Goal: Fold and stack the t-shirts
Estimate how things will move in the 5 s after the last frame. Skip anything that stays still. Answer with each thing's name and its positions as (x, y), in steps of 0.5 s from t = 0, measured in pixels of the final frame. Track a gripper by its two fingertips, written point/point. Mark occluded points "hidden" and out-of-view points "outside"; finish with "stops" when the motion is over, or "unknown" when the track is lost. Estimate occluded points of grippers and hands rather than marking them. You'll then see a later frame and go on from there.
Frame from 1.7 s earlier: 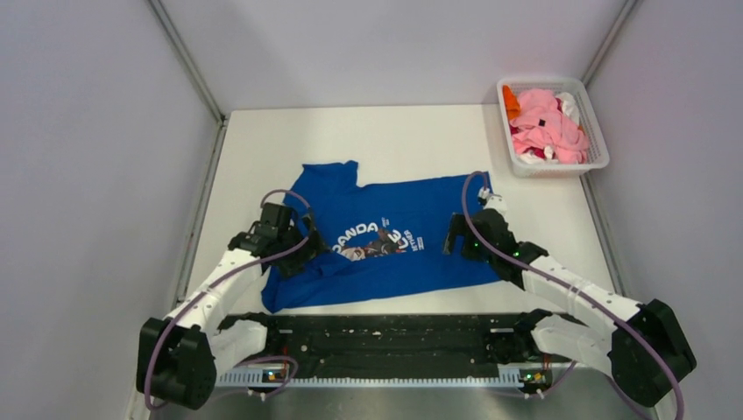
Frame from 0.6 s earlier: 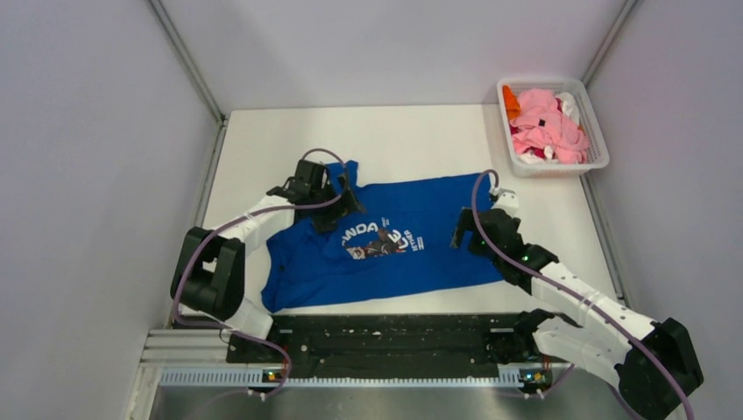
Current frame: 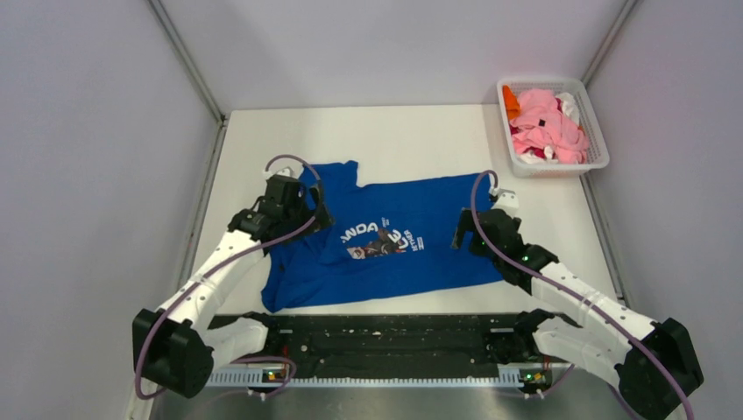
robot's left gripper: (303, 233)/(332, 220) (318, 264)/(345, 250) (337, 228)/(363, 214) (335, 214)/(362, 202) (321, 235)/(349, 223) (327, 220)/(355, 208) (322, 210)/(348, 195) (324, 210)/(351, 197) (328, 212)/(357, 202) (334, 226)/(362, 217) (347, 223)/(375, 214)
robot's right gripper: (456, 233)/(488, 239) (456, 231)/(488, 237) (458, 230)/(490, 236) (461, 227)/(493, 234) (434, 231)/(464, 230) (440, 224)/(471, 225) (446, 224)/(478, 225) stops

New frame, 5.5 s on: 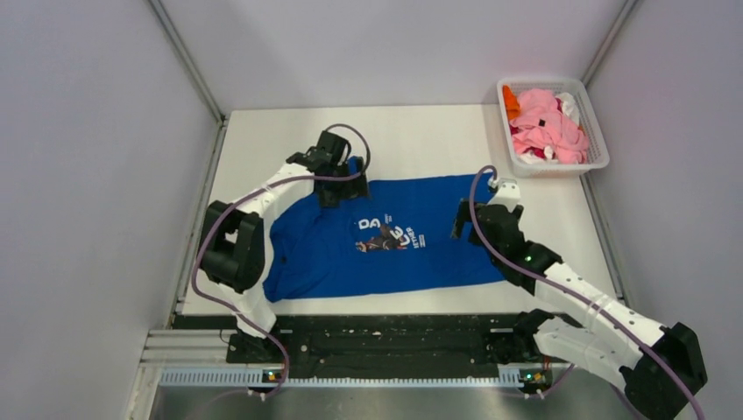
robot's left gripper: (339, 205)/(368, 197) (293, 149)/(317, 136) (307, 153)/(332, 145) (299, 159)/(321, 152) (307, 162)/(312, 160) (311, 166)/(311, 166) (313, 163)/(313, 163) (317, 166)/(317, 166) (316, 166)/(316, 166) (315, 169)/(315, 169) (300, 197)/(300, 197)
robot's right gripper: (457, 218)/(490, 222) (466, 196)/(499, 203) (467, 199)/(500, 206) (467, 200)/(500, 208) (469, 195)/(502, 203) (474, 164)/(505, 172) (476, 166)/(502, 171) (482, 177)/(500, 182) (491, 179)/(491, 179) (490, 179)/(490, 179) (495, 189)/(495, 189)

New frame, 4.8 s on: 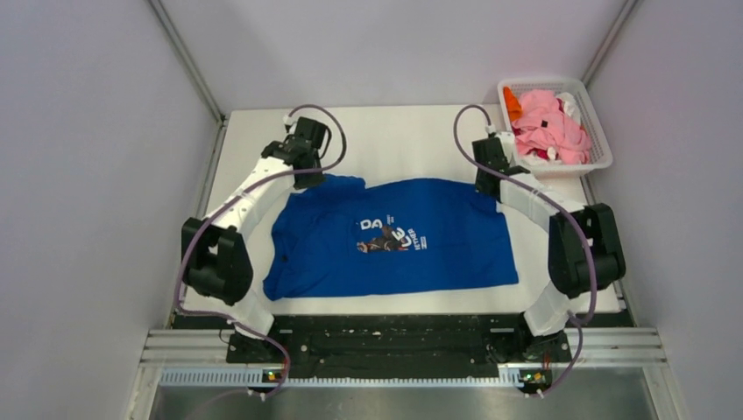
blue printed t-shirt: (387, 238) (388, 245) (389, 251) stops
robot's left gripper: (310, 183)/(310, 183) (288, 213)/(288, 213) (290, 247)/(291, 247) (281, 253)/(312, 238) (318, 239)/(347, 228) (323, 260)/(353, 254) (317, 252)/(348, 246) (291, 235)/(314, 214) (295, 236)/(317, 215) (294, 234)/(316, 214) (314, 238)/(340, 223)
robot's right gripper: (490, 185)/(490, 185) (501, 197)/(501, 197) (497, 216)/(500, 216) (498, 210)/(531, 224) (482, 208)/(513, 220) (482, 208)/(514, 219) (415, 220)/(440, 216) (331, 245)/(345, 234) (332, 278)/(342, 261) (360, 302)/(366, 274) (406, 224)/(433, 221)

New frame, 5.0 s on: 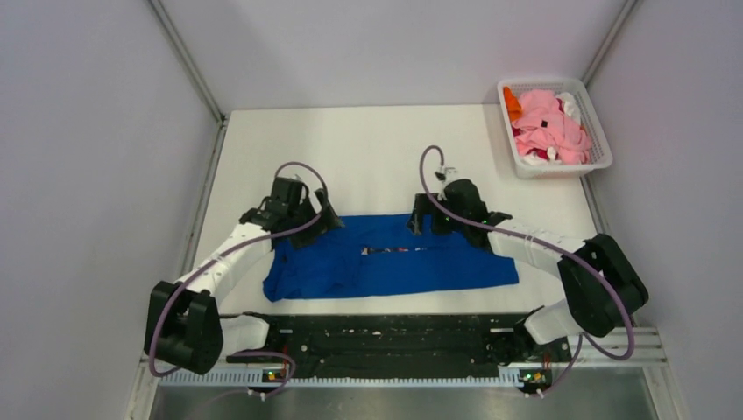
blue printed t-shirt: (389, 255) (391, 248) (392, 233) (392, 218) (387, 204) (384, 200) (384, 200) (384, 200) (384, 200) (385, 201) (384, 211)
robot's left gripper: (315, 239)/(341, 224) (317, 252)/(342, 234) (340, 167)/(359, 148) (392, 137)/(407, 119) (376, 128)/(388, 108) (372, 120)/(392, 102) (334, 215)/(362, 204) (343, 288)/(365, 282) (356, 293)/(369, 289) (360, 292)/(360, 292) (356, 303)/(356, 303)
robot's right gripper: (408, 224)/(435, 222) (459, 229)/(489, 238) (430, 249)/(460, 250) (373, 311)/(394, 291) (377, 330)/(391, 304) (395, 265)/(423, 253) (411, 276)/(436, 273) (415, 284)/(432, 283) (424, 284)/(428, 284) (429, 287)/(429, 287) (425, 300)/(425, 300)

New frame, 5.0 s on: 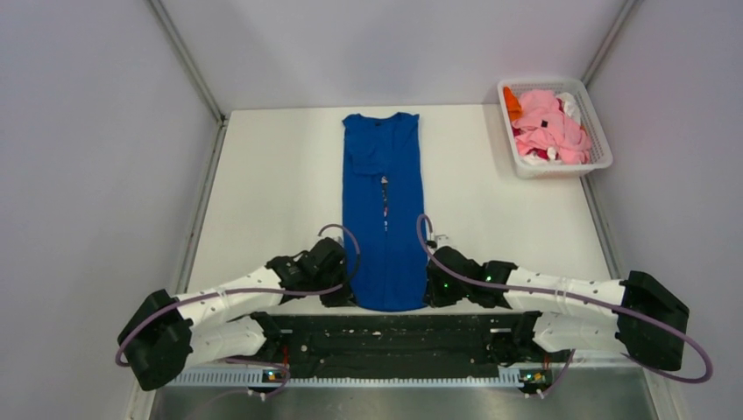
blue printed t-shirt: (384, 212) (383, 189) (384, 179) (383, 175) (383, 175) (383, 175) (383, 175) (383, 175) (383, 175) (381, 181) (377, 212)
robot's left gripper: (357, 302)/(357, 302) (370, 242)/(370, 242) (358, 204)/(358, 204) (356, 188)/(356, 188) (348, 184)/(363, 179) (332, 190)/(358, 180) (331, 233)/(353, 222) (340, 231)/(349, 227) (347, 230)/(347, 230) (345, 235)/(345, 235) (327, 240)/(327, 240)
robot's right gripper: (424, 299)/(424, 299) (413, 241)/(413, 241) (415, 195)/(415, 195) (415, 181)/(415, 181) (411, 175)/(426, 177) (413, 184)/(441, 188) (410, 217)/(435, 221) (419, 224)/(429, 226) (416, 227)/(423, 228) (420, 234)/(420, 234) (417, 256)/(417, 256)

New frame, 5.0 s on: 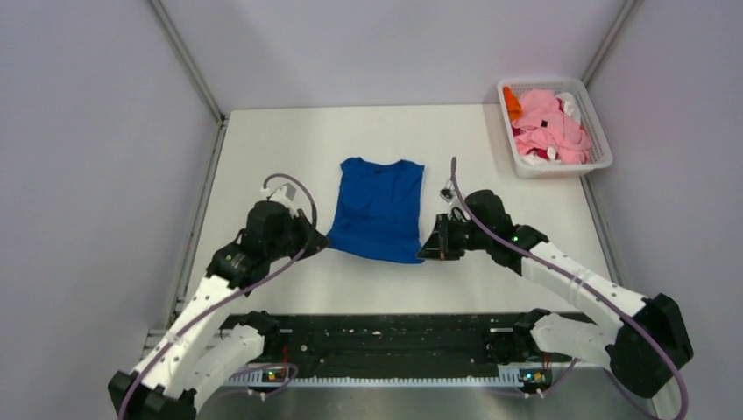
blue printed t-shirt: (377, 211) (370, 226) (368, 229) (369, 223) (371, 217) (371, 217) (372, 218) (370, 218) (366, 215) (362, 212) (342, 200)
robot's left gripper: (329, 240)/(329, 240) (314, 227)/(314, 227) (321, 198)/(321, 198) (327, 185)/(327, 185) (321, 184)/(344, 172) (328, 197)/(354, 184) (343, 218)/(365, 204) (335, 217)/(360, 204) (325, 216)/(348, 207) (334, 208)/(334, 208) (283, 169)/(283, 169)
robot's right gripper: (418, 255)/(418, 255) (412, 249)/(412, 249) (414, 216)/(414, 216) (412, 202)/(412, 202) (408, 188)/(421, 193) (403, 193)/(425, 199) (377, 245)/(394, 250) (392, 249)/(412, 253) (417, 235)/(443, 235) (426, 236)/(454, 236) (433, 231)/(462, 231)

